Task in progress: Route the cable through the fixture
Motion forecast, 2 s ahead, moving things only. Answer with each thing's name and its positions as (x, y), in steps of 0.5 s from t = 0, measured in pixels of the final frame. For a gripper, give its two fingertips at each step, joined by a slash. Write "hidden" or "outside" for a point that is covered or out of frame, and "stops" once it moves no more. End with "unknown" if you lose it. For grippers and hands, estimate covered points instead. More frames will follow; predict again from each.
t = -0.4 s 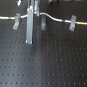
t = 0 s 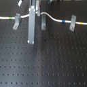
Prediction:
white cable with colored bands: (43, 13) (44, 8) (44, 6) (44, 10) (43, 13)
robot gripper: (39, 16)/(39, 13) (39, 10)/(40, 8) (39, 8)/(40, 6) (39, 12)/(40, 10) (39, 15)/(41, 13)

